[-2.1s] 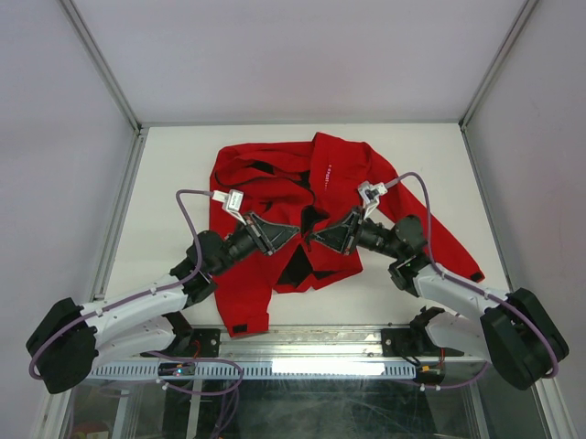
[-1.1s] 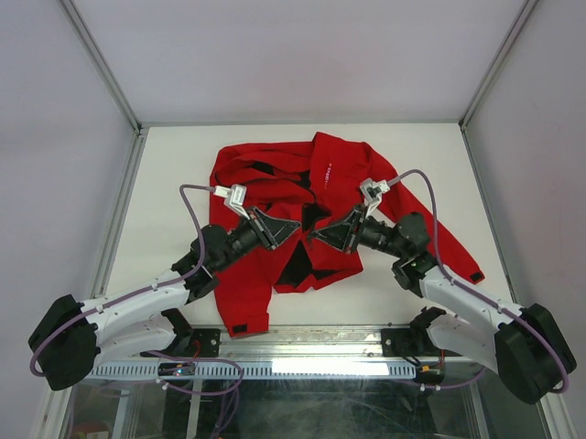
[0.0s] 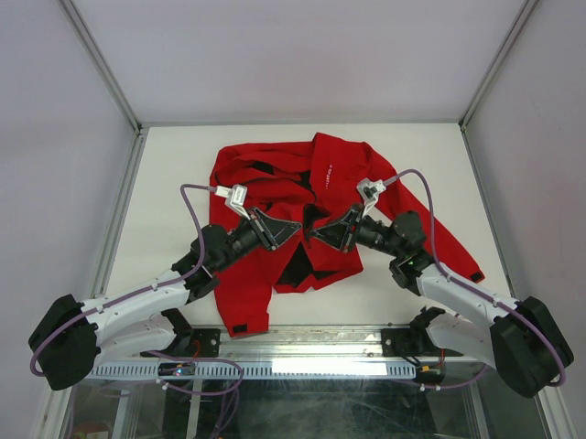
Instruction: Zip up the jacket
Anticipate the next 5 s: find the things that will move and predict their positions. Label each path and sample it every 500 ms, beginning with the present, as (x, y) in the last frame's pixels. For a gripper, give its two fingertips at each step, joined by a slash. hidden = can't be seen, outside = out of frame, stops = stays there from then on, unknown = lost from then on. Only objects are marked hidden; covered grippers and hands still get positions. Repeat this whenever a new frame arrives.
robot's left gripper: (300, 223)/(300, 223) (300, 223)/(300, 223) (300, 222)/(300, 222) (300, 222)/(300, 222) (299, 224)/(299, 224) (300, 226)/(300, 226) (298, 227)/(298, 227) (296, 228)/(298, 228) (298, 229)/(298, 229) (298, 230)/(298, 230) (289, 233)/(290, 233)

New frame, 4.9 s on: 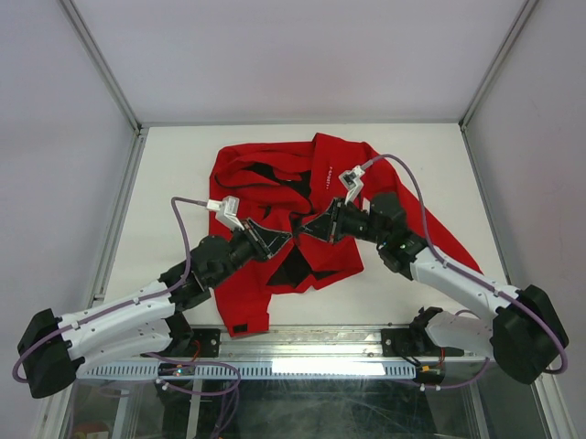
robot's left gripper: (289, 233)/(289, 233) (289, 234)/(293, 233) (295, 233)/(296, 232) (297, 234)/(297, 234) (296, 234)/(297, 234) (294, 235)/(294, 235) (284, 230)/(290, 229) (282, 229)/(286, 226) (278, 229)/(284, 223) (284, 231)/(286, 228) (283, 229)/(283, 229)

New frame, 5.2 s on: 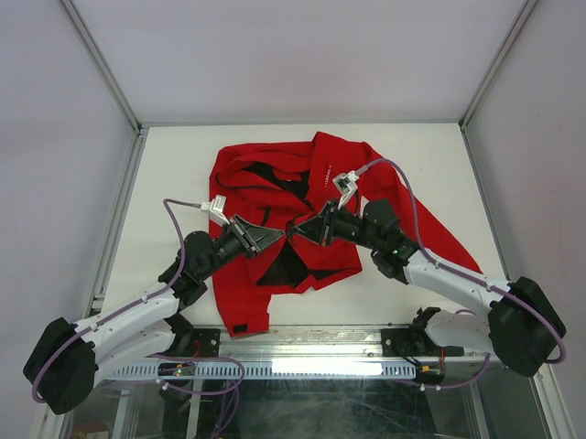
robot's left gripper: (283, 231)/(283, 231) (284, 233)/(284, 233) (287, 235)/(287, 235) (288, 238)/(288, 238) (288, 239)/(288, 239) (288, 239)/(288, 239) (287, 241)/(287, 241) (283, 241)/(283, 241) (282, 250)/(282, 250) stops
robot's right gripper: (293, 227)/(293, 227) (294, 226)/(294, 225) (300, 239)/(310, 225) (287, 273)/(294, 251) (287, 253)/(294, 241) (297, 251)/(298, 249) (298, 247)/(298, 247) (295, 238)/(295, 238) (293, 249)/(293, 248) (289, 250)/(291, 246) (287, 254)/(288, 249)

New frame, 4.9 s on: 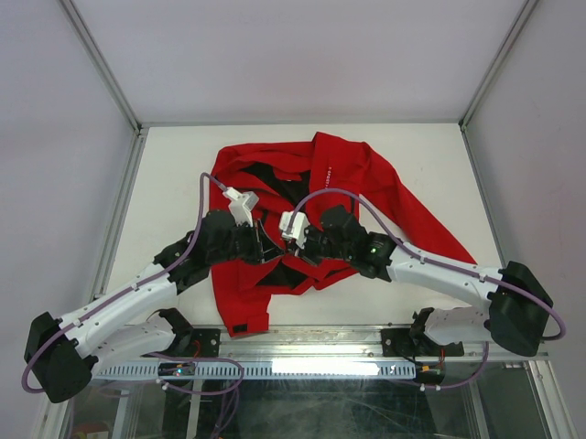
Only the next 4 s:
red jacket: (311, 219) (311, 219) (310, 221) (310, 222) (324, 218) (330, 215) (329, 216) (326, 220) (326, 220)
robot's left gripper: (283, 251)/(283, 251) (283, 254)/(283, 254) (280, 259)/(280, 259) (272, 262)/(272, 262) (252, 243)/(252, 243) (196, 189)/(196, 189) (165, 188)/(187, 181) (111, 206)/(145, 201) (133, 219)/(165, 213)
robot's right gripper: (288, 252)/(289, 247) (287, 257)/(287, 257) (291, 248)/(291, 248) (307, 227)/(307, 227) (375, 166)/(375, 166) (453, 149)/(453, 149) (440, 154)/(454, 158) (434, 183)/(473, 183) (435, 206)/(471, 212)

